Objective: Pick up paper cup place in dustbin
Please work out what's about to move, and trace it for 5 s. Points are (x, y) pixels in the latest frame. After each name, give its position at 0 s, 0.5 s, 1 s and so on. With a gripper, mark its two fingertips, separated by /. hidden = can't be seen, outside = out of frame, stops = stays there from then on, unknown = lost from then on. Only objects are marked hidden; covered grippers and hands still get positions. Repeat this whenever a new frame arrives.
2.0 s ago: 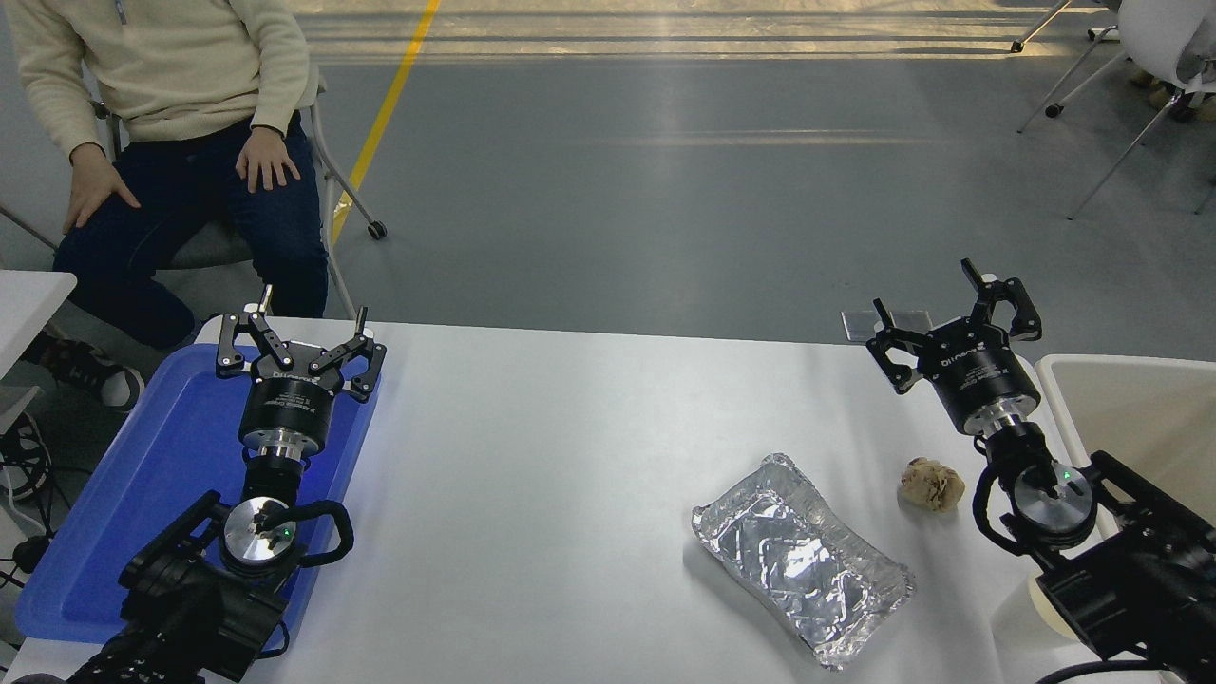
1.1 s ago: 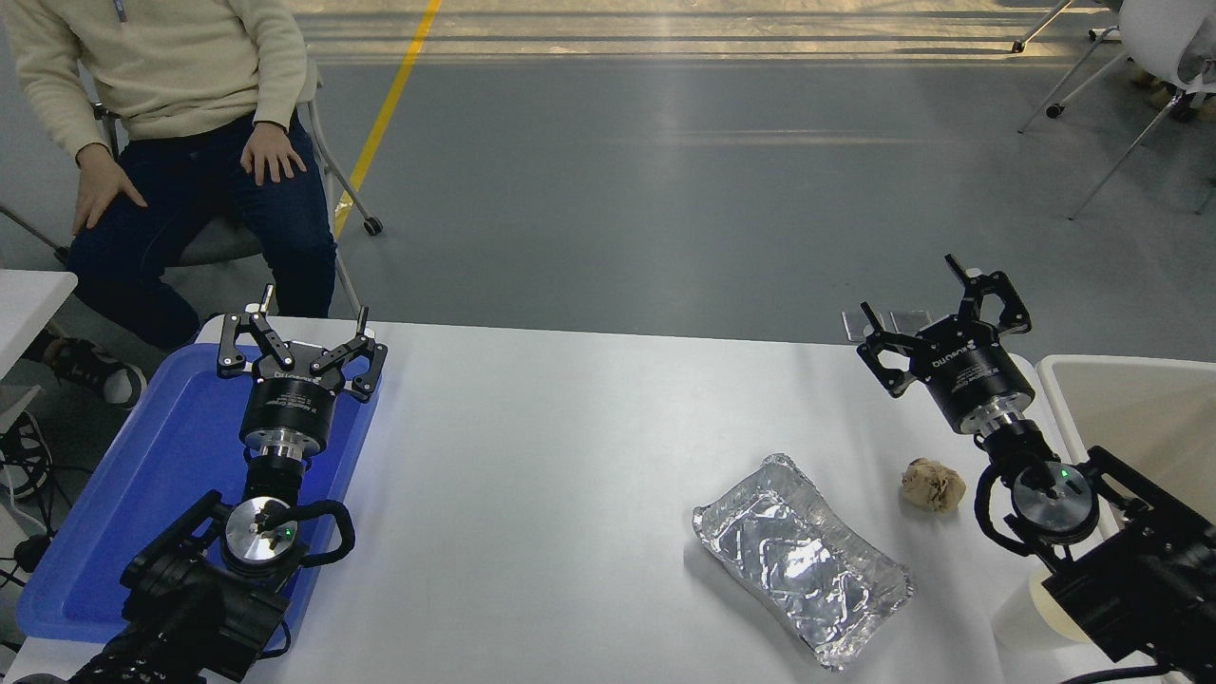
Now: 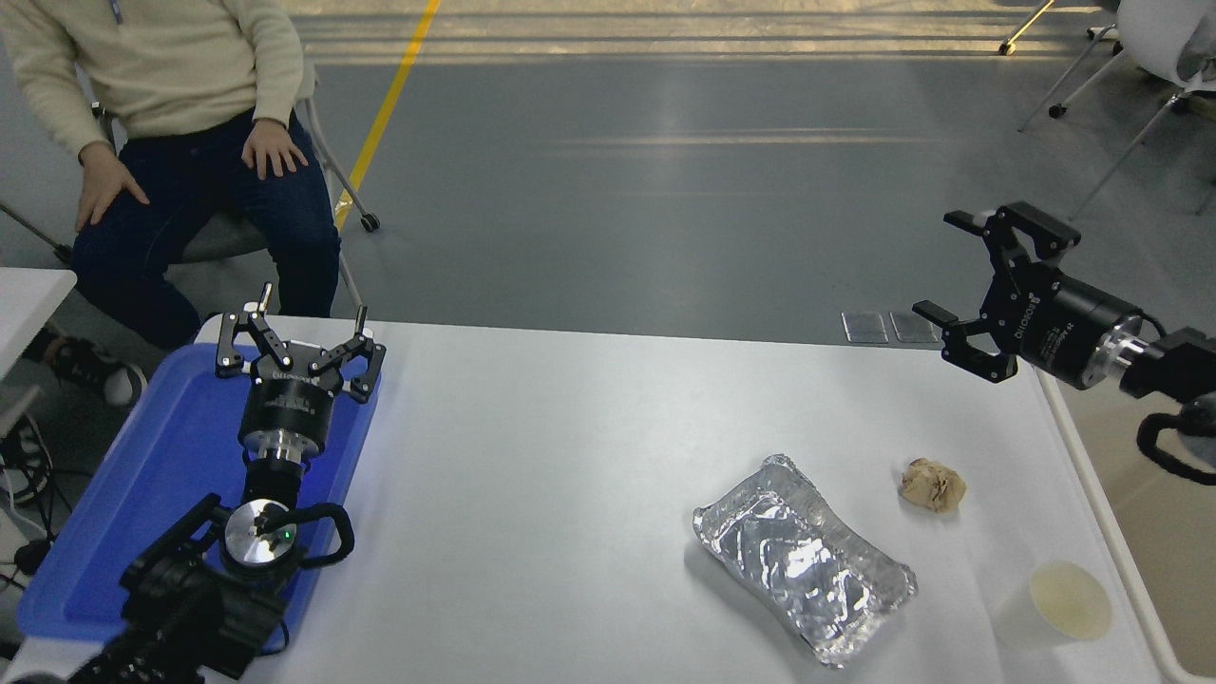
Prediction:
robot's right gripper: (943, 223)/(916, 304) (899, 286)/(931, 355) (864, 341)/(944, 371) (853, 400)/(949, 411) (840, 433)/(944, 435) (897, 451)/(1006, 444) (1027, 466)/(1142, 452) (1146, 497)/outside (1148, 553)/outside (1094, 584)/(1187, 583) (1075, 610)/(1163, 609)

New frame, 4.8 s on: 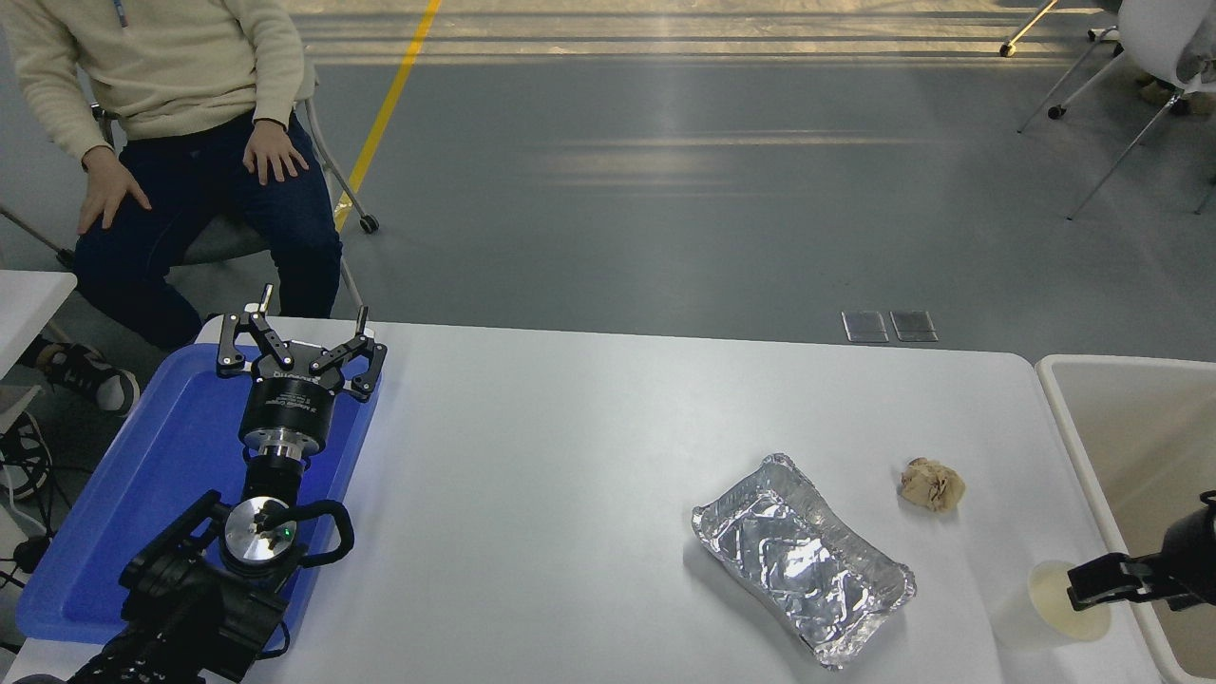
white paper cup: (1053, 608) (1053, 608) (1063, 608) (1075, 590) (1103, 534) (1133, 455) (1160, 400) (1198, 395) hidden hidden hidden
robot's right gripper: (1083, 602)/(1173, 601) (1070, 619)/(1139, 617) (1094, 620)/(1094, 620) (1097, 609)/(1097, 609) (1132, 537)/(1132, 537) (1164, 436)/(1164, 436) (1198, 396)/(1198, 396) outside outside outside outside

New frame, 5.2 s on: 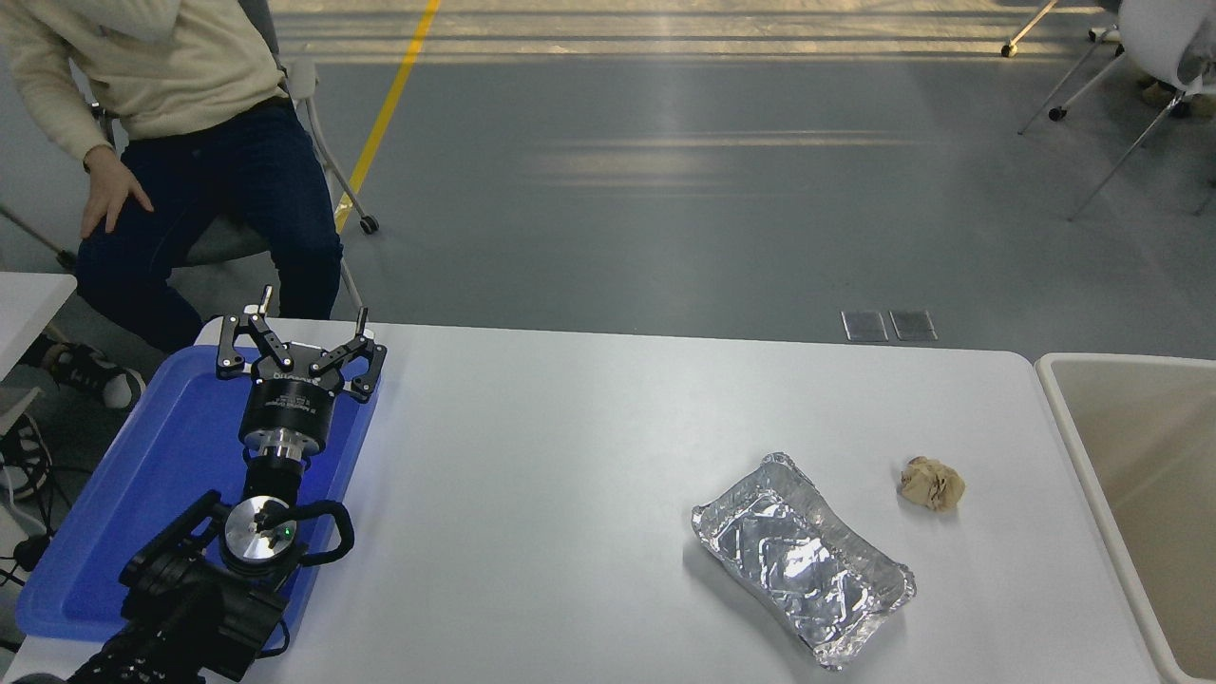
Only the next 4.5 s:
white paper cup: hidden (1199, 543) (1142, 593) hidden hidden hidden hidden hidden hidden hidden
robot's right gripper: outside outside (1197, 543)/outside (1159, 486)/outside (1131, 403)/outside (1057, 383)/(1139, 368) (959, 403)/(1034, 381) (856, 394)/(938, 379) (819, 442)/(911, 433) (861, 470)/(960, 458)

